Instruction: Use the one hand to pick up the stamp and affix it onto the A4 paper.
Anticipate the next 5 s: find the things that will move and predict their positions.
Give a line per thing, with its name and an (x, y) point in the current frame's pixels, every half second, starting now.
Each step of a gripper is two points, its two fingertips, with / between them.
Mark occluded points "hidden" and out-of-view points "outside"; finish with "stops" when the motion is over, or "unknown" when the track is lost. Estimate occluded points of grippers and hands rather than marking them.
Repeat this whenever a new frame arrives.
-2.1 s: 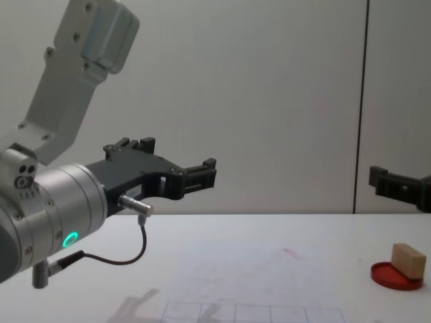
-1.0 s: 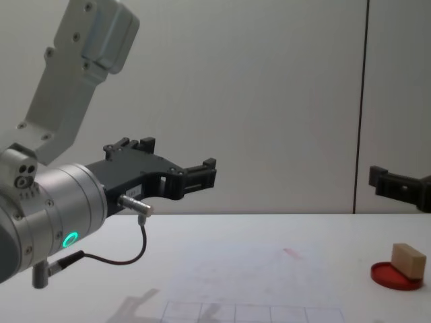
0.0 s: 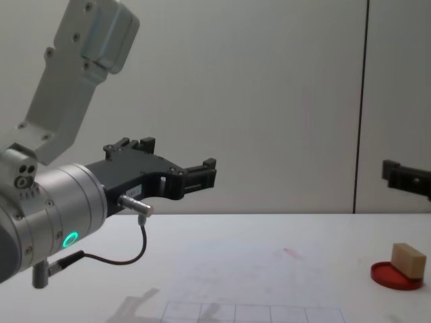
wooden stamp: (408, 262) (408, 262) (408, 262) (408, 262) (408, 262) (409, 262) (409, 252) (409, 237) (388, 177) (354, 166) (339, 196)
robot's right gripper: (382, 170)/outside (411, 174)/outside (406, 202)/outside (396, 228)/outside (393, 242)/(429, 239) (402, 250)/(415, 249) (401, 250)/(413, 249) (402, 226)/(415, 225) (389, 156)/(402, 155) (342, 148)/(355, 147) (330, 189)/(343, 186)

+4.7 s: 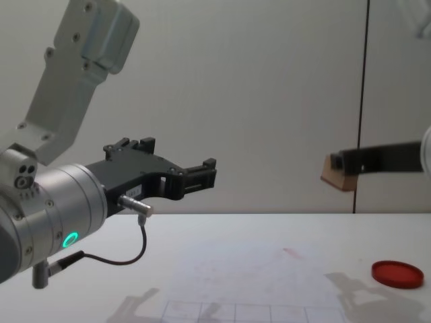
wooden stamp: (339, 174) (339, 211) (332, 239) (316, 258) (306, 274) (302, 278) (305, 267) (315, 206) (347, 183) (391, 205) (425, 231)
robot's right gripper: (332, 161)/(345, 159) (333, 206)/(346, 203) (323, 229)/(335, 226) (307, 247)/(319, 243) (294, 269)/(305, 265) (293, 291)/(304, 286) (295, 285)/(307, 280) (299, 209)/(312, 206) (349, 145)/(362, 145) (397, 184)/(411, 183) (412, 239)/(426, 238)

